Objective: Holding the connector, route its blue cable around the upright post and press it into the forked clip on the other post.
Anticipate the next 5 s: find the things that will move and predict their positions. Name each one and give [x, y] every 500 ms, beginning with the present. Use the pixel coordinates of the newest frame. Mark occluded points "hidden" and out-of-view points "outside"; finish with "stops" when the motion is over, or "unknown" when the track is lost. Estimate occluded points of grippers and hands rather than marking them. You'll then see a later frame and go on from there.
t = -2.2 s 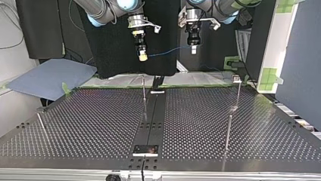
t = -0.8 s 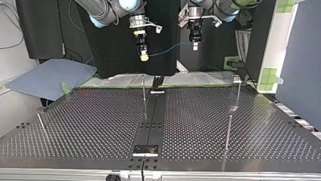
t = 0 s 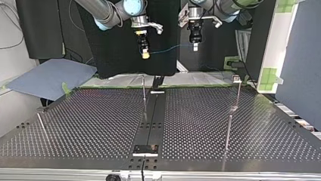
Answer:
blue cable with connector: [186, 46] [189, 55] [195, 68] [201, 82] [207, 95] [216, 111] [226, 126] [218, 130] [215, 129] [211, 128] [208, 127]
robot's left gripper: [195, 50] [201, 59] [212, 71] [224, 85] [249, 100] [281, 123] [285, 142] [268, 147] [257, 142] [249, 136] [240, 135]
robot's right gripper: [146, 55] [146, 64] [145, 79] [144, 91] [145, 102] [148, 111] [155, 120] [156, 120] [152, 121] [152, 119] [151, 115]

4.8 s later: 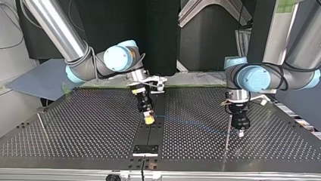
blue cable with connector: [208, 128] [207, 125] [205, 123] [204, 120] [202, 117] [201, 115] [199, 114] [198, 112] [197, 110] stops
robot's left gripper: [241, 135] [242, 133] [245, 129] [236, 124] stops
robot's right gripper: [150, 118] [152, 108] [155, 99] [156, 90] [152, 81] [155, 69] [146, 67] [141, 62] [140, 52] [136, 54] [133, 53]

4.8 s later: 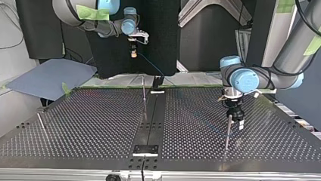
robot's left gripper: [237, 125] [237, 125] [237, 125] [238, 125] [238, 124] [238, 124] [238, 124] [243, 119] [245, 116] [247, 114] [244, 115]
robot's right gripper: [134, 54] [132, 52] [130, 59] [125, 66] [125, 64] [125, 62] stops

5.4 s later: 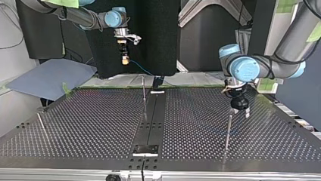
robot's left gripper: [242, 114] [245, 113] [240, 112] [243, 108] [242, 99] [260, 109] [265, 119] [244, 126] [250, 129] [244, 114] [235, 103]

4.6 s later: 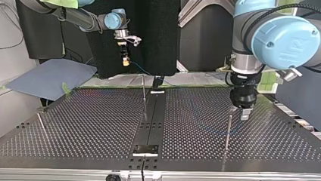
robot's left gripper: [241, 111] [234, 103] [239, 100] [246, 99] [241, 102] [224, 108] [202, 115] [195, 114] [198, 119] [201, 124] [201, 125]

